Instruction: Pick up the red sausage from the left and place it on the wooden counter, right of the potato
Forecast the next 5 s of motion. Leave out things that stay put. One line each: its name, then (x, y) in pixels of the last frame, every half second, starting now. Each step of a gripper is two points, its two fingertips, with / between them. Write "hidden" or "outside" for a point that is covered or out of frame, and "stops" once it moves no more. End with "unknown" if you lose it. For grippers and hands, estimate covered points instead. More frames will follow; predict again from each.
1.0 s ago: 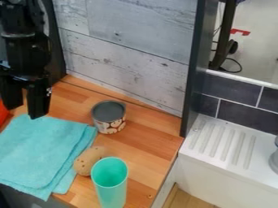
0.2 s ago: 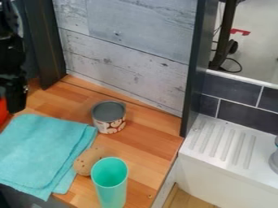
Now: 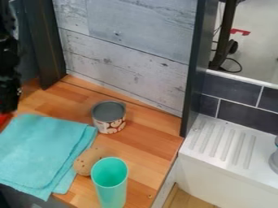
red sausage: (0, 120) (0, 120) (0, 120) (0, 120) (0, 118) (5, 105) (33, 64) (98, 85) (125, 115) (147, 140) (148, 146)
black robot gripper: (0, 103)/(8, 112) (0, 102)/(0, 110) (0, 106)/(0, 116) (0, 118)/(2, 127) (0, 122)/(2, 131) (4, 111)/(6, 118) (23, 72)/(36, 79) (82, 92)/(97, 99) (109, 120)/(124, 128) (131, 144)/(146, 153) (129, 150)/(149, 158)

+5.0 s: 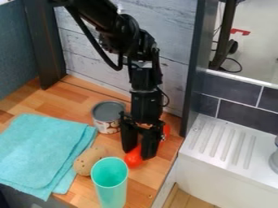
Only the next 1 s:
black robot gripper: (129, 150)/(149, 158) (116, 127)/(140, 135) (66, 107)/(93, 120)

